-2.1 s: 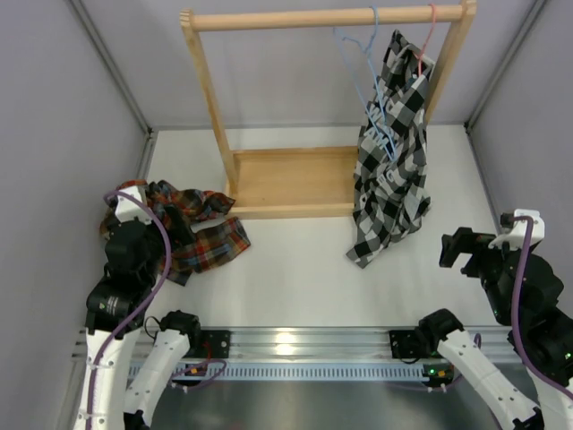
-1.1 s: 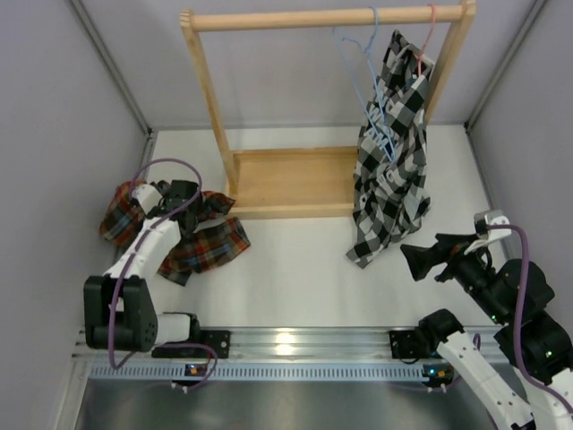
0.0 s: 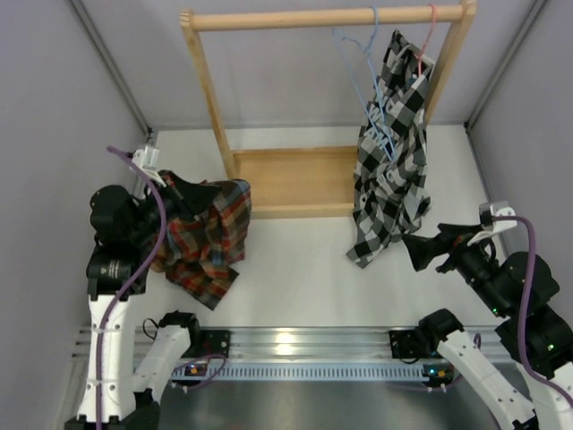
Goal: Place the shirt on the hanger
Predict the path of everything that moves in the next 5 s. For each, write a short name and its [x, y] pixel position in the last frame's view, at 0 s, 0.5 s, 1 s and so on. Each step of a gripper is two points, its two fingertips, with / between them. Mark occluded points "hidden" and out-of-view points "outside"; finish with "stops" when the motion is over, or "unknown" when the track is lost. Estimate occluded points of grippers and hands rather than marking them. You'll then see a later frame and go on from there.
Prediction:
red plaid shirt: [199, 235] [266, 267] [273, 276] [273, 276] [273, 276] [279, 273] [284, 269] stops
robot's left gripper: [220, 187]/[220, 187] [338, 242]/[339, 242] [233, 189]/[268, 185] [161, 227]/[194, 212] [153, 236]/[188, 223] [170, 230]/[204, 224] [215, 203]/[242, 209] [256, 237]/[277, 243] [250, 236]/[251, 236] [252, 225]/[252, 225] [252, 224]/[253, 224]
robot's right gripper: [404, 233]/[438, 223] [397, 231]/[431, 223] [359, 266]/[376, 244] [278, 329]/[292, 295] [255, 326]/[265, 301] [261, 288]/[262, 287] [288, 217]/[289, 216] [290, 222]/[292, 221] [291, 225]/[297, 221] [296, 254]/[319, 238] [308, 259]/[319, 256]

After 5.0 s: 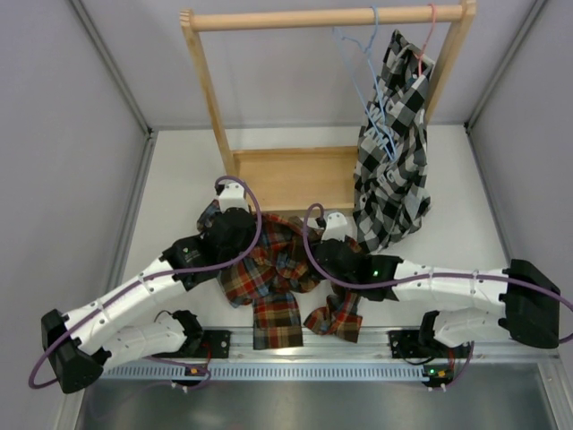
red plaid shirt: [285, 268] [284, 266] [283, 239] [276, 230] [282, 276] [286, 271] [285, 272] [285, 273] [286, 271] stops
robot's left gripper: [252, 224]/[253, 224] [252, 223]/[252, 223] [225, 166]/[225, 166] [270, 158]/[270, 158] [285, 235]/[286, 235] [296, 239]/[296, 239] [282, 230]/[282, 230] [287, 233]/[287, 233] [281, 228]/[285, 230] [271, 226]/[291, 235] [277, 238]/[289, 245]
robot's right gripper: [307, 259]/[318, 256] [306, 256]/[308, 255] [286, 179]/[287, 179] [337, 196]/[338, 196] [361, 251]/[363, 251] [329, 242]/[351, 223] [334, 226]/[358, 206] [315, 236]/[329, 215] [325, 212]/[326, 211] stops

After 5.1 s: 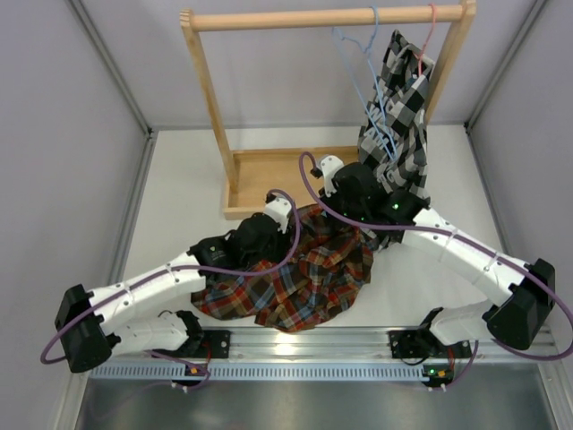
blue wire hanger: [367, 82] [367, 82] [367, 82] [367, 82] [367, 82] [367, 82] [363, 81] [368, 80] [365, 77] [366, 148] [367, 216]
robot's left gripper: [281, 240]/[290, 245] [285, 237]/[289, 238] [296, 228]/[296, 228] [286, 236]/[286, 237] [275, 255]/[275, 255] [275, 257]/[275, 257] [273, 255]/[273, 255] [273, 254]/[273, 254] [267, 249]/[267, 249] [261, 235]/[261, 235] [267, 216]/[267, 216]
robot's right gripper: [328, 214]/[329, 213] [325, 217]/[325, 216] [325, 215]/[345, 201] [373, 152]/[409, 138] [377, 112]/[395, 105] [373, 122]/[380, 119] [374, 122]/[375, 121] [377, 113]/[378, 113] [372, 106]/[373, 106] [381, 178]/[381, 178] [392, 256]/[393, 255]

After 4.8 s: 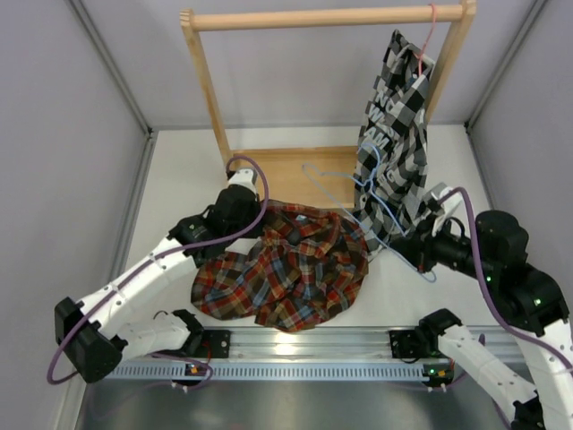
red plaid shirt: [286, 267] [288, 267] [287, 268] [276, 272] [260, 271] [264, 271] [264, 271] [263, 271] [267, 268] [288, 221] [287, 240]
blue wire hanger: [370, 208] [364, 229] [351, 237] [320, 250] [301, 239] [309, 233] [307, 232] [307, 234] [305, 229] [370, 184] [341, 224]
robot's left gripper: [262, 222]/[262, 222] [275, 213]/[276, 213] [280, 214]/[280, 214] [277, 231]/[277, 231] [244, 222]/[244, 222] [260, 228]/[261, 228] [264, 233]/[265, 233] [252, 223]/[252, 223] [279, 231]/[279, 231] [302, 168]/[302, 168] [294, 195]/[294, 195]
robot's right gripper: [390, 242]/[391, 242] [389, 264]/[389, 264] [379, 264]/[380, 263] [344, 274]/[344, 273] [332, 259]/[332, 258] [340, 247]/[340, 246] [331, 243]/[331, 242] [340, 249]/[340, 249] [332, 242]/[332, 242] [392, 215]/[393, 215] [361, 252]/[362, 251]

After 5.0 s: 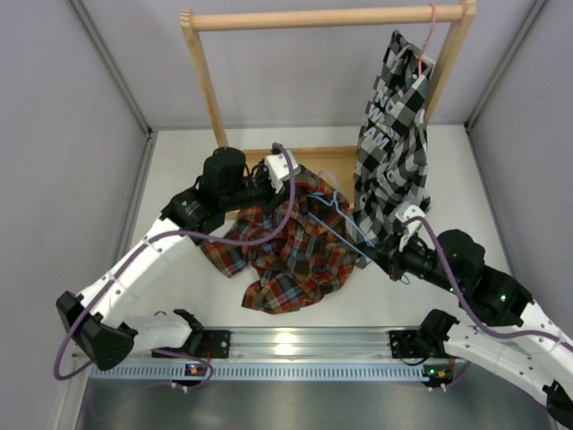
red plaid shirt: [287, 240] [283, 245] [283, 246] [281, 246] [274, 241] [270, 241] [269, 244] [269, 246] [269, 248] [269, 251] [270, 252]
blue wire hanger: [342, 224] [322, 220] [301, 214] [294, 213] [292, 212] [293, 213] [293, 218] [292, 224] [292, 231] [292, 239] [285, 241]
robot's left gripper: [296, 192]/[296, 193] [276, 199]/[276, 200] [282, 205]/[282, 205] [274, 206]/[274, 206] [264, 189]/[283, 223] [255, 155]/[273, 194] [275, 169]/[279, 209] [278, 179]/[281, 213] [283, 205]/[283, 222] [283, 229]/[282, 230] [270, 236]/[270, 238]
robot's right gripper: [364, 250]/[364, 249] [347, 240]/[348, 239] [323, 231]/[323, 230] [316, 229]/[316, 229] [311, 233]/[312, 232] [313, 234]/[314, 233] [317, 239]/[317, 238] [317, 245]/[317, 244] [319, 251]/[319, 250] [320, 253]/[320, 252] [337, 248]/[356, 218]

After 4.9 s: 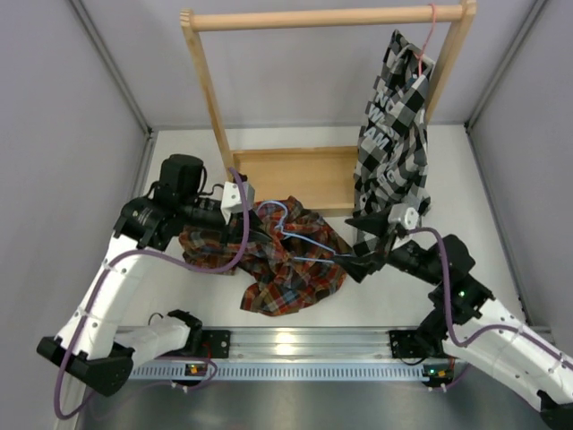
red plaid shirt: [270, 252] [270, 255] [269, 254] [269, 254] [269, 254] [274, 254] [281, 254] [283, 251] [276, 249] [286, 257] [297, 269]
blue wire hanger: [285, 244] [285, 222] [285, 218] [284, 219] [284, 218] [283, 220] [285, 228] [282, 221] [293, 207] [304, 228] [313, 252]
robot's left gripper: [272, 236]/[272, 237] [265, 220]/[266, 221] [267, 216]/[267, 217] [266, 218]/[266, 219] [266, 218]/[267, 219] [261, 224]/[261, 226] [267, 236]/[268, 237] [270, 229]/[271, 230] [291, 210]/[292, 211] [290, 212]/[291, 214] [306, 250]/[306, 251]
robot's right gripper: [330, 254]/[345, 221] [355, 241]/[371, 234] [312, 254]/[319, 249] [309, 245]/[317, 239] [304, 246]/[305, 246] [344, 212]/[344, 212] [359, 198]/[359, 198] [349, 202]/[350, 202] [305, 238]/[305, 237] [341, 249]/[352, 234] [320, 246]/[328, 223]

